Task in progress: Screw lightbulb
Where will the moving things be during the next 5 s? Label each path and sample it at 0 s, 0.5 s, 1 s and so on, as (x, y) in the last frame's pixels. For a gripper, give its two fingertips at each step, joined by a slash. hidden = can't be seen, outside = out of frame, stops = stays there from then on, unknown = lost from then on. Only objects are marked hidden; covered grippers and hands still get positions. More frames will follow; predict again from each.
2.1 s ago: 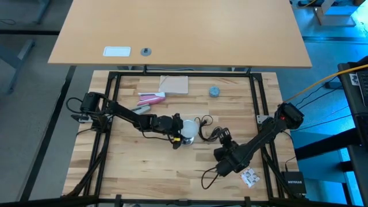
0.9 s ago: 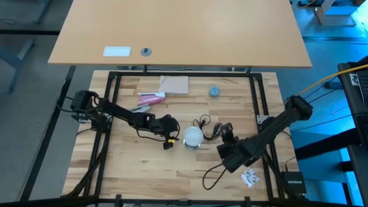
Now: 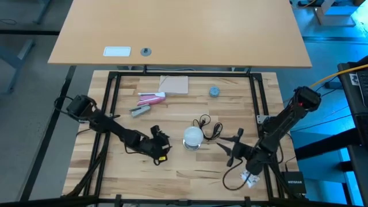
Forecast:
robot's right gripper: (217, 143)/(218, 138) (208, 141)/(209, 136) (205, 139)/(206, 134) (205, 139)/(206, 135) (204, 138)/(205, 133) (201, 138)/(203, 132) (198, 145)/(202, 131) (192, 145)/(195, 131) (188, 146)/(188, 133) (187, 148)/(187, 135) (187, 146)/(187, 136)

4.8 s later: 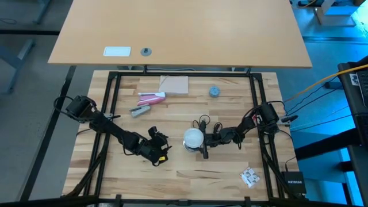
white lightbulb: (193, 138) (193, 141) (193, 139) (190, 140) (188, 141) (188, 142) (190, 143) (191, 144) (188, 143) (187, 144) (191, 151)
round lamp base with socket: (191, 144) (192, 144) (192, 142) (189, 142) (188, 143) (188, 143) (188, 144) (189, 144) (186, 144) (182, 147) (179, 155)
black bundled power cord: (208, 129) (207, 129) (207, 129) (206, 129) (204, 129) (203, 129) (200, 129) (198, 129) (191, 130) (188, 131) (187, 137)
robot's left gripper: (169, 137)/(172, 145) (169, 137)/(172, 145) (169, 137)/(172, 145) (169, 137)/(172, 145) (169, 137)/(172, 145) (169, 136)/(173, 143) (175, 143)/(177, 151) (179, 142)/(182, 151) (183, 140)/(184, 149) (184, 142)/(185, 149) (184, 153)/(182, 160)
robot's right gripper: (187, 148)/(187, 135) (187, 144)/(187, 138) (187, 143)/(187, 135) (184, 142)/(185, 136) (182, 146)/(182, 139) (182, 146)/(182, 140) (182, 148)/(182, 141) (183, 147)/(182, 141) (179, 147)/(178, 140) (177, 150)/(176, 143) (182, 161)/(179, 154)

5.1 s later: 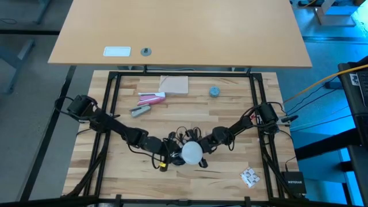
white lightbulb: (191, 153) (192, 155) (192, 155) (189, 156) (186, 158) (186, 159) (189, 150) (192, 137) (190, 130) (189, 123) (189, 122)
round lamp base with socket: (179, 156) (176, 162) (173, 166) (171, 167) (169, 170) (170, 171) (174, 163) (180, 152) (183, 146) (186, 140) (187, 138)
black bundled power cord: (187, 138) (187, 145) (186, 151) (185, 155) (185, 161) (185, 162) (188, 155) (190, 144) (189, 137) (188, 130) (187, 127)
robot's left gripper: (184, 156)/(182, 163) (183, 164)/(179, 170) (180, 167)/(176, 172) (179, 167)/(174, 171) (178, 168)/(173, 173) (179, 167)/(175, 171) (182, 160)/(178, 165) (191, 139)/(189, 145) (192, 127)/(193, 133) (191, 129)/(192, 135) (191, 130)/(192, 137)
robot's right gripper: (183, 162)/(180, 155) (184, 168)/(180, 162) (185, 169)/(181, 162) (181, 165)/(177, 157) (184, 169)/(178, 159) (186, 168)/(180, 159) (200, 151)/(192, 144) (215, 137)/(210, 129) (208, 126)/(207, 116) (191, 128)/(192, 119) (192, 137)/(191, 128)

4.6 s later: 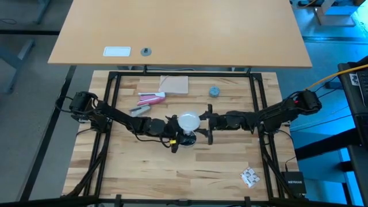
white lightbulb: (189, 122) (190, 122) (191, 121) (191, 121) (191, 120) (191, 121) (191, 122) (195, 134) (191, 141) (189, 147) (189, 149)
round lamp base with socket: (187, 139) (187, 138) (187, 137) (187, 137) (187, 136) (187, 137) (186, 137) (185, 145) (180, 156) (177, 162) (177, 163)
black bundled power cord: (187, 128) (187, 127) (187, 126) (187, 126) (187, 125) (187, 125) (187, 125) (187, 128) (189, 141) (190, 150) (189, 150)
robot's left gripper: (191, 130)/(192, 136) (191, 130)/(192, 137) (191, 129)/(192, 136) (191, 129)/(192, 136) (191, 129)/(192, 136) (191, 130)/(192, 137) (191, 130)/(192, 137) (191, 141)/(189, 148) (189, 150)/(186, 156) (185, 159)/(180, 165) (186, 157)/(182, 163)
robot's right gripper: (191, 129)/(191, 120) (192, 134)/(191, 125) (189, 131)/(189, 122) (186, 129)/(187, 120) (186, 128)/(187, 119) (186, 130)/(186, 121) (186, 130)/(186, 123) (189, 142)/(187, 135) (191, 147)/(188, 140) (183, 150)/(181, 145) (188, 157)/(184, 153)

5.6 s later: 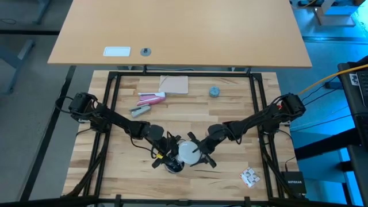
white lightbulb: (188, 152) (183, 144) (186, 138) (186, 132) (186, 129) (185, 129) (186, 130) (186, 132) (186, 133) (186, 135) (186, 137)
round lamp base with socket: (174, 164) (178, 162) (182, 156) (185, 150) (186, 146) (187, 145) (186, 145) (186, 146) (185, 147) (184, 148) (183, 150)
black bundled power cord: (187, 151) (190, 150) (192, 145) (191, 138) (190, 133) stops
robot's left gripper: (184, 158)/(181, 164) (185, 156)/(182, 162) (187, 151)/(185, 158) (190, 143)/(189, 150) (191, 139)/(191, 145) (191, 137)/(191, 144) (191, 137)/(191, 144) (190, 138)/(190, 145) (190, 142)/(189, 148) (190, 142)/(189, 149) (189, 145)/(188, 152)
robot's right gripper: (189, 166)/(182, 156) (190, 161)/(182, 151) (203, 143)/(198, 132) (214, 132)/(216, 121) (213, 130)/(216, 119) (201, 136)/(204, 124) (190, 140)/(190, 129) (179, 146)/(177, 135) (179, 148)/(176, 137) (180, 150)/(177, 139) (180, 150)/(177, 141)

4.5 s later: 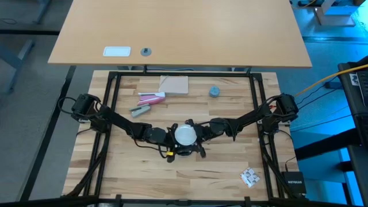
white lightbulb: (186, 135) (186, 137) (188, 141) (191, 148) (192, 153) (190, 155) (187, 156) (187, 158) (188, 158) (189, 154) (192, 145)
round lamp base with socket: (184, 148) (183, 150) (182, 154) (180, 159) (178, 164) (176, 167) (174, 170) (173, 172) (174, 171) (176, 170) (180, 162)
black bundled power cord: (189, 134) (189, 135) (188, 137) (189, 139) (188, 145) (187, 151) (187, 155) (188, 157) (189, 157) (189, 156) (190, 150)
robot's left gripper: (190, 142)/(189, 149) (189, 145)/(188, 152) (189, 148)/(187, 155) (187, 157)/(184, 164) (184, 165)/(180, 171) (183, 167)/(178, 172) (181, 168)/(177, 174) (183, 167)/(178, 172) (183, 167)/(178, 172) (184, 165)/(180, 171) (188, 157)/(184, 163)
robot's right gripper: (180, 150)/(177, 139) (180, 150)/(177, 141) (181, 151)/(178, 144) (184, 159)/(181, 152) (184, 163)/(179, 157) (184, 165)/(179, 159) (183, 164)/(177, 156) (188, 165)/(181, 158) (203, 162)/(194, 158) (220, 160)/(212, 157) (224, 144)/(218, 136)

